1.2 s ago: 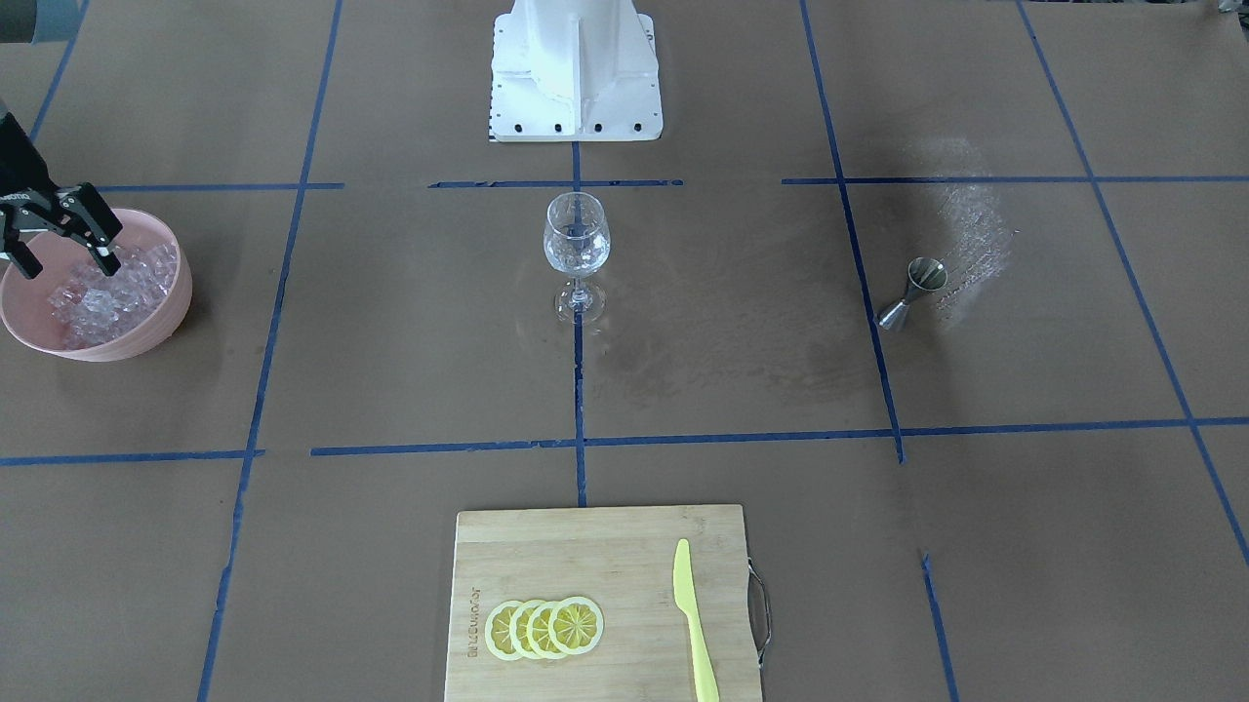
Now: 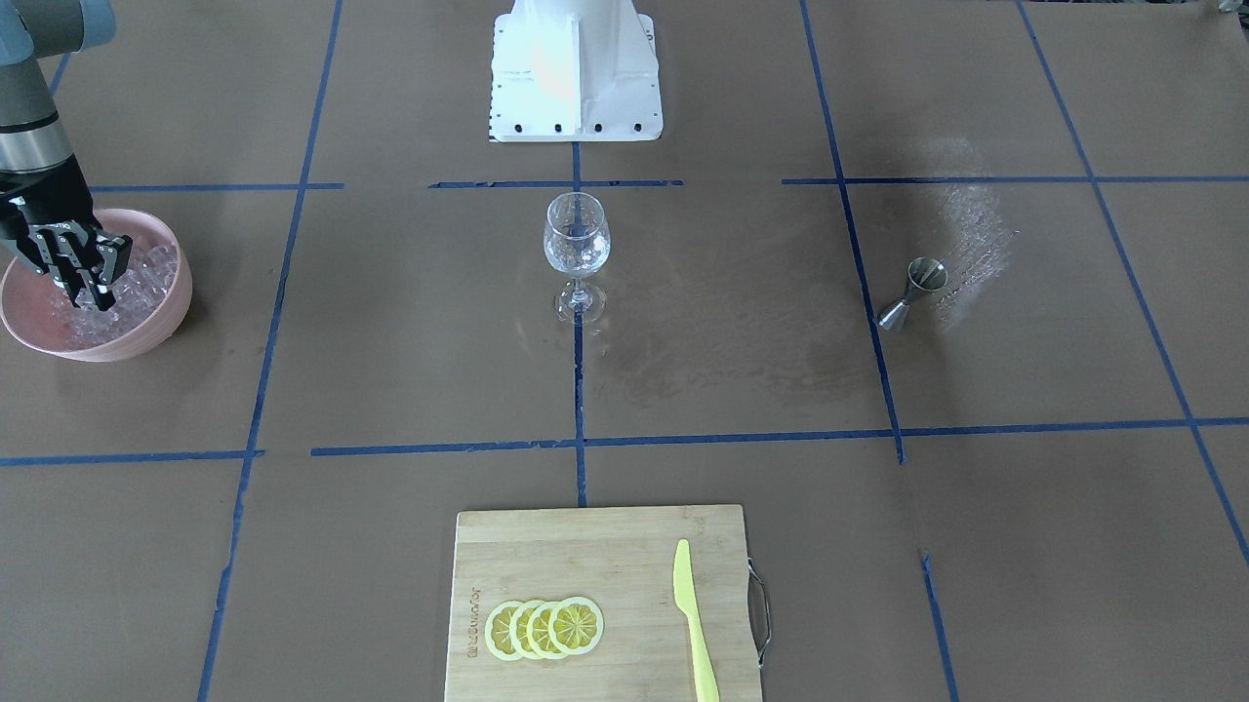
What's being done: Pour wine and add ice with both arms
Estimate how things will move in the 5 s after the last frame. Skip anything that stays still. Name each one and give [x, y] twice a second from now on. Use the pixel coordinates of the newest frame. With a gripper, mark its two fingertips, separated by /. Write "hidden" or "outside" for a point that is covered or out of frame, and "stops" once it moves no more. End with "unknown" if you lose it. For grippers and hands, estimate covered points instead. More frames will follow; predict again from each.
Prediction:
clear ice cube: [92, 302] [159, 296] [226, 290] [303, 277] [410, 248] [516, 218] [571, 212] [573, 230] [576, 248] stops
robot's right gripper: [111, 313]/[90, 310] [145, 289]/[124, 289] [223, 291]/[200, 293] [332, 289]/[307, 291] [477, 228]/[453, 230] [568, 212]/[543, 215] [594, 221]/[570, 224] [590, 219]/[566, 221] [595, 213]/[560, 215] [606, 203]/[524, 209] [441, 279]/[346, 290]

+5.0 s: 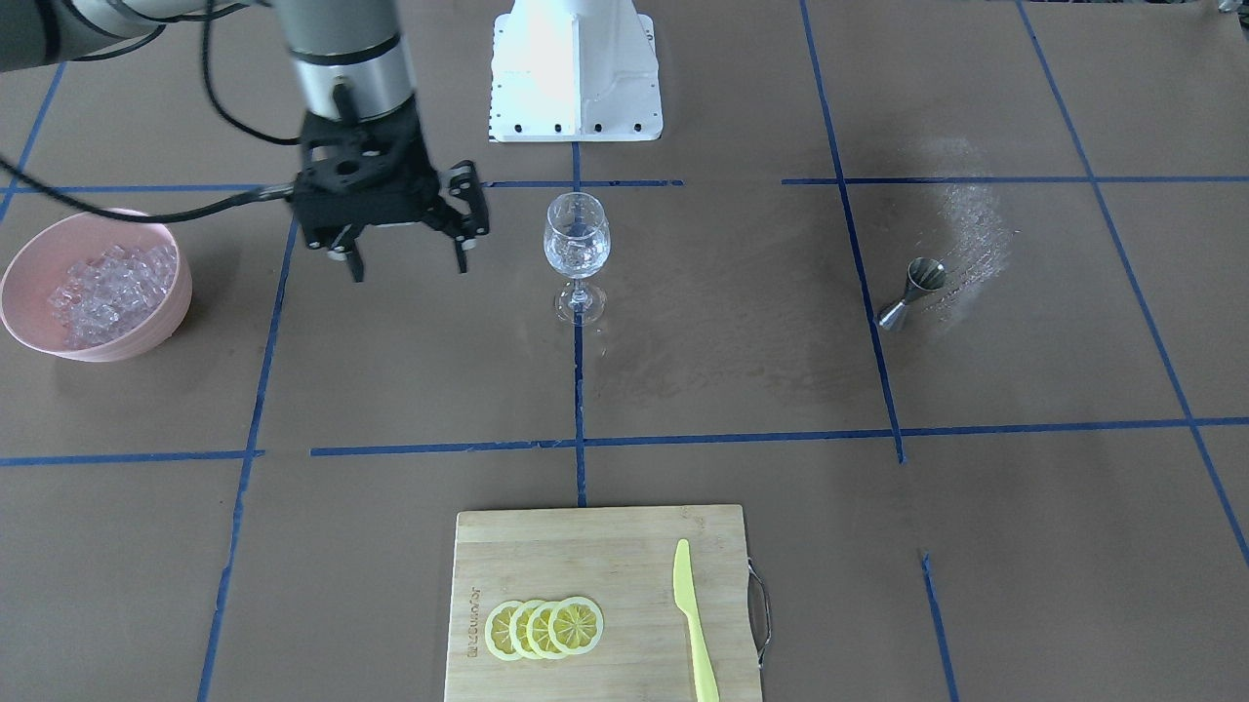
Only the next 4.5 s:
robot's right gripper: [464, 272]/[371, 281] [152, 322]/[42, 350] outside outside stops

